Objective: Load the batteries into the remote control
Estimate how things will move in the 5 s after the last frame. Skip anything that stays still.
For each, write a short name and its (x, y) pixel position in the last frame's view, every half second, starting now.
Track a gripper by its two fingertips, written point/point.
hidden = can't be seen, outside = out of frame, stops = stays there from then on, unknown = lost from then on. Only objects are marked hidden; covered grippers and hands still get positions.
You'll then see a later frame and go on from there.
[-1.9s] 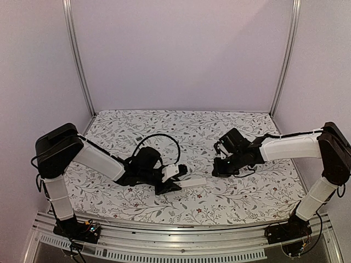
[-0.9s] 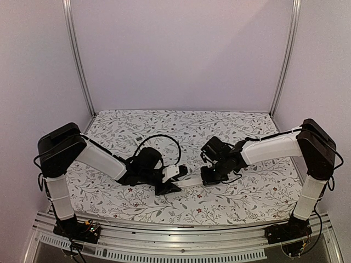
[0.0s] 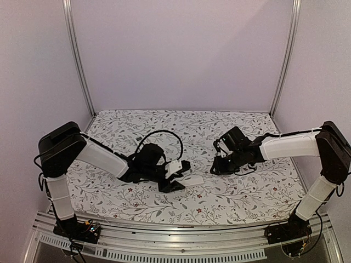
robot's left gripper: (182, 177)/(184, 188) (188, 176)/(190, 187) (182, 172)/(185, 186) (155, 173)/(157, 178) (155, 188)/(156, 191) (162, 187)/(162, 191) (164, 185)/(165, 188) (164, 185)/(165, 188) (163, 185)/(164, 188) (162, 184)/(163, 187) (143, 151)/(154, 168)
robot's right gripper: (211, 172)/(215, 172) (210, 173)/(215, 173) (208, 173)/(213, 172) (212, 167)/(214, 167) (209, 174)/(210, 174) (206, 178)/(206, 178) (206, 177)/(206, 177) (208, 176)/(208, 176) (200, 179)/(200, 179) (206, 177)/(206, 177) (199, 160)/(211, 152)

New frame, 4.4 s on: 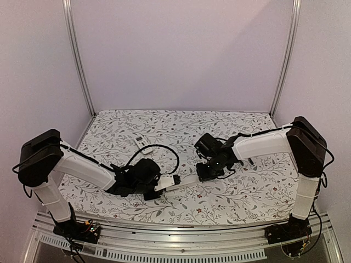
slim white remote control: (184, 182) (184, 182) (184, 182) (184, 182) (184, 182) (182, 168) (180, 150) (175, 116) (173, 117) (174, 120) (169, 119)
robot's left gripper: (163, 184)/(164, 188) (152, 169)/(157, 181) (120, 129)/(141, 141) (125, 134)/(145, 146) (125, 134)/(145, 146) (125, 132)/(145, 145) (127, 131)/(144, 144) (156, 123)/(167, 144) (175, 115)/(182, 133) (179, 120)/(181, 127) (172, 121)/(176, 126)
robot's right gripper: (203, 177)/(203, 177) (209, 168)/(216, 165) (169, 182)/(167, 159) (171, 196)/(167, 178) (171, 192)/(170, 183) (168, 185)/(168, 180) (164, 151)/(165, 145) (162, 107)/(164, 100) (162, 108)/(162, 101) (164, 111)/(164, 103) (169, 111)/(176, 90)

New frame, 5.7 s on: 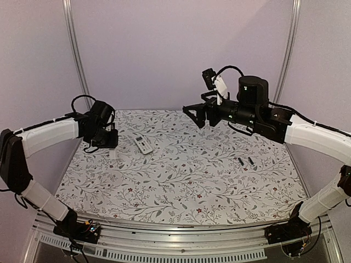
slim white remote control: (112, 143) (108, 160) stops
wide white remote with display: (143, 145) (143, 145) (143, 145) (143, 145) (143, 145) (143, 145) (142, 146) (138, 148) (153, 114) (172, 91) (185, 108)
robot's left gripper: (111, 144)/(117, 144) (106, 162)/(111, 162) (103, 160)/(112, 159) (119, 124)/(138, 117) (135, 138)/(152, 129) (130, 146)/(146, 137) (132, 149)/(144, 143) (131, 150)/(139, 145) (148, 110)/(159, 107) (173, 80)/(178, 88) (190, 97)/(191, 111)
robot's right gripper: (185, 109)/(202, 96) (192, 122)/(211, 109) (194, 122)/(212, 109) (212, 120)/(232, 116) (218, 122)/(239, 121) (218, 124)/(239, 123) (219, 125)/(239, 124) (219, 126)/(240, 125) (219, 117)/(236, 110) (214, 117)/(216, 95) (185, 123)/(183, 101)

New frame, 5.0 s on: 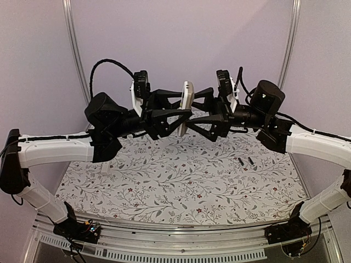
wide white remote with display: (185, 108) (185, 106) (185, 115) (187, 163) (186, 154) (184, 145) (183, 143) (180, 137) (165, 109) (179, 115) (182, 115)
robot's left gripper: (190, 97)/(191, 111) (189, 95)/(190, 109) (170, 89)/(178, 113) (134, 94)/(153, 106) (145, 116)/(157, 135) (174, 129)/(177, 154) (183, 128)/(184, 145) (183, 130)/(184, 143) (157, 94)/(167, 108) (186, 117)/(190, 126) (189, 120)/(191, 127)
robot's right gripper: (186, 122)/(184, 100) (179, 123)/(177, 110) (183, 130)/(185, 119) (193, 178)/(195, 168) (189, 163)/(192, 152) (186, 157)/(188, 144) (184, 157)/(185, 143) (185, 155)/(186, 141) (189, 123)/(204, 108) (183, 84)/(196, 89) (174, 100)/(182, 105)

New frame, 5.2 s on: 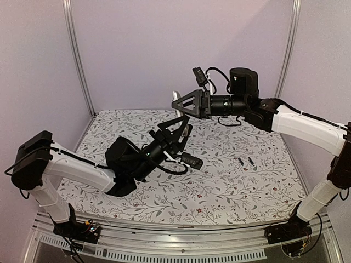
wide white remote with display: (181, 114) (182, 114) (182, 114) (182, 114) (184, 115) (188, 111) (190, 107) (191, 103) (197, 98) (204, 95) (199, 99)
robot's left gripper: (188, 119)/(191, 126) (189, 120)/(192, 127) (189, 120)/(192, 127) (191, 122)/(194, 129) (190, 121)/(194, 128) (196, 120)/(199, 124) (195, 117)/(198, 121) (189, 109)/(195, 119) (192, 91)/(204, 123) (184, 90)/(191, 111) (194, 106)/(198, 123)
robot's right gripper: (172, 106)/(178, 109) (168, 109)/(171, 112) (168, 109)/(171, 113) (168, 106)/(172, 111) (174, 95)/(180, 101) (179, 90)/(182, 98) (180, 94)/(180, 98) (182, 91)/(183, 95) (193, 81)/(197, 81) (197, 86)/(199, 80) (189, 93)/(191, 85)

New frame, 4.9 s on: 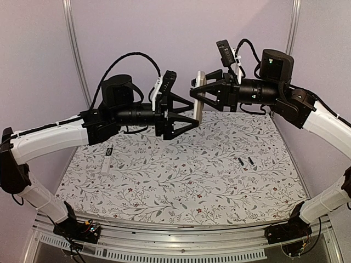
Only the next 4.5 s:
wide white remote with display: (199, 99) (195, 105) (195, 106) (183, 119) (172, 114) (172, 113) (173, 112) (174, 112) (175, 115) (170, 134)
robot's left gripper: (194, 106)/(197, 123) (196, 104)/(198, 118) (197, 107)/(199, 117) (186, 118)/(187, 130) (177, 111)/(179, 124) (177, 110)/(180, 123) (178, 111)/(181, 123) (185, 113)/(187, 128) (187, 116)/(189, 128) (183, 133)/(183, 146)
robot's right gripper: (191, 92)/(192, 84) (186, 99)/(188, 91) (186, 101)/(187, 92) (190, 105)/(192, 88) (180, 117)/(180, 97) (170, 114)/(170, 99) (168, 113)/(167, 102) (168, 115)/(167, 104) (170, 119)/(169, 104) (198, 120)/(201, 94)

